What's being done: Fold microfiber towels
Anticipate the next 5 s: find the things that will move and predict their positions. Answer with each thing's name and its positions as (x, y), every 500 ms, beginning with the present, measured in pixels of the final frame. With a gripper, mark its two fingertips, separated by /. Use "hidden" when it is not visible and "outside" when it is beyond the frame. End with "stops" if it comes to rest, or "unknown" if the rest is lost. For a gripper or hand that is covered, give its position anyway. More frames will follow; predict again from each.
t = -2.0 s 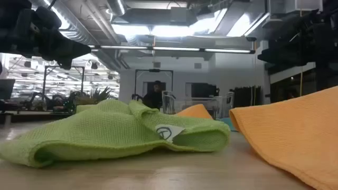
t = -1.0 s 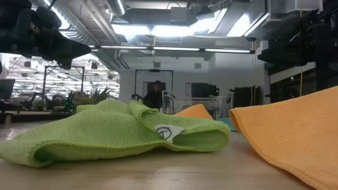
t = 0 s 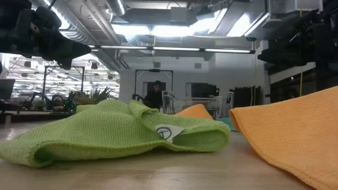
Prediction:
green microfiber towel: (115, 134) (115, 134) (115, 134) (115, 134) (115, 134) (115, 134) (115, 134) (115, 134) (115, 134) (115, 134) (96, 134)
robot's left gripper: (90, 50)/(89, 49) (90, 50)/(89, 49) (90, 50)/(89, 50) (91, 32)/(90, 31) (91, 29)/(91, 28) (93, 38)/(92, 37) (94, 40)/(93, 37) (93, 47)/(94, 41) (104, 48)/(101, 37) (131, 71)/(119, 61) (124, 126)/(111, 124)
robot's right gripper: (259, 54)/(255, 57) (259, 54)/(255, 57) (259, 52)/(255, 55) (259, 40)/(255, 45) (259, 32)/(256, 39) (259, 34)/(256, 38) (259, 34)/(256, 39) (259, 34)/(256, 39) (256, 42)/(255, 49) (256, 45)/(255, 52) (256, 54)/(255, 60)

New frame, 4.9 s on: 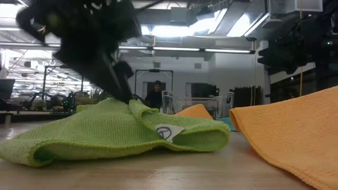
green microfiber towel: (115, 134) (18, 133) (11, 128) stops
orange microfiber towel: (167, 119) (167, 119) (167, 119) (167, 119) (168, 120) (169, 118) (170, 111) (171, 103) (172, 97) (171, 98) (171, 100)
robot's left gripper: (133, 109)/(122, 102) outside (68, 67)/(63, 57) (117, 117)/(114, 119) (115, 132)/(111, 137) (127, 125)/(127, 125) (166, 40)/(166, 40) (174, 34)/(174, 34) (178, 39)/(178, 39) (175, 42)/(175, 42) (178, 39)/(178, 39)
robot's right gripper: (256, 54)/(255, 61) (256, 54)/(255, 60) (256, 54)/(255, 60) (256, 54)/(255, 60) (256, 54)/(255, 60) (256, 54)/(255, 60) (262, 40)/(255, 50) (252, 37)/(246, 47) (207, 43)/(205, 50) (184, 34)/(184, 42) (175, 45)/(177, 50)

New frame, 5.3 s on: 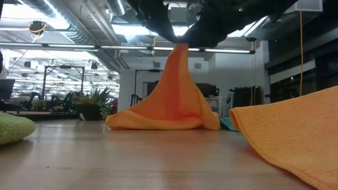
orange microfiber towel: (171, 101) (173, 97) (174, 94) (176, 90) (178, 84) (177, 74) (185, 71) (207, 74) (211, 89) (209, 88) (203, 87)
robot's left gripper: (175, 42)/(175, 42) (175, 41)/(175, 41) (177, 41)/(177, 41) (170, 47)/(171, 46) (171, 47)/(173, 45) (174, 52)/(175, 51) (164, 51)/(166, 54) (166, 58)/(162, 55) (177, 50)/(181, 49) (197, 36)/(207, 35) (181, 40)/(191, 42)
robot's right gripper: (177, 42)/(178, 46) (178, 44)/(179, 48) (178, 43)/(178, 43) (185, 16)/(185, 16) (189, 12)/(189, 12) outside outside outside (192, 18)/(192, 18) (189, 13)/(189, 13) (187, 10)/(187, 10)

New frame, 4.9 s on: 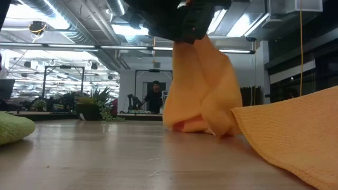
orange microfiber towel: (203, 88) (202, 85) (206, 79) (214, 85) (217, 87) (217, 90) (222, 91) (224, 91) stops
robot's left gripper: (181, 40)/(191, 42) (173, 45)/(183, 49) (167, 87)/(171, 94) (191, 97)/(193, 102) (195, 95)/(197, 99) (194, 95)/(196, 98) (201, 110)/(204, 113) (212, 117)/(213, 120) (196, 100)/(198, 104) (219, 110)/(223, 113) (230, 98)/(235, 100)
robot's right gripper: (186, 9)/(186, 9) (190, 11)/(190, 11) outside (200, 19)/(200, 19) (202, 25)/(202, 25) (202, 28)/(202, 28) (199, 28)/(199, 28) (198, 27)/(198, 27) (200, 29)/(201, 29) stops

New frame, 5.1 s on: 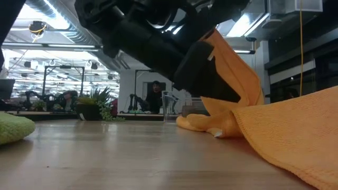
orange microfiber towel: (224, 91) (224, 91) (224, 91) (208, 88) (182, 82) (163, 71) (154, 55) (147, 57) (150, 77) (153, 97) (154, 108)
robot's left gripper: (232, 96)/(238, 98) (241, 107)/(247, 110) (235, 111)/(241, 114) (238, 111)/(238, 111) (156, 47)/(156, 47) (110, 2)/(110, 2) outside outside (100, 27)/(100, 27) (115, 61)/(115, 61) (110, 69)/(110, 69)
robot's right gripper: (200, 29)/(200, 29) (200, 29)/(200, 29) (200, 29)/(200, 29) (200, 29)/(200, 29) (198, 27)/(198, 27) outside outside outside (186, 35)/(186, 35) (190, 64)/(190, 64) (198, 73)/(198, 73)

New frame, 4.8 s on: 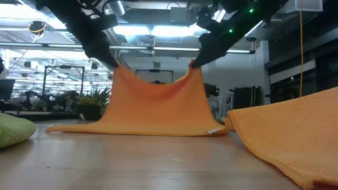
orange microfiber towel: (154, 108) (152, 110) (146, 116) (144, 119) (142, 126) (142, 126) (135, 126) (128, 126) (121, 127) (113, 127) (117, 127)
robot's left gripper: (116, 66)/(116, 66) (95, 79)/(95, 79) (80, 92)/(80, 92) (66, 94)/(66, 94) (68, 94)/(63, 93) (94, 59)/(91, 55) (100, 57)/(98, 55) stops
robot's right gripper: (190, 67)/(190, 67) (204, 73)/(204, 73) (211, 102)/(211, 102) (222, 115)/(222, 115) (230, 118)/(226, 120) (198, 77)/(198, 79) (178, 108)/(185, 111) (144, 117)/(154, 120) (118, 145)/(124, 140) (118, 134)/(117, 133) (117, 103)/(125, 104)

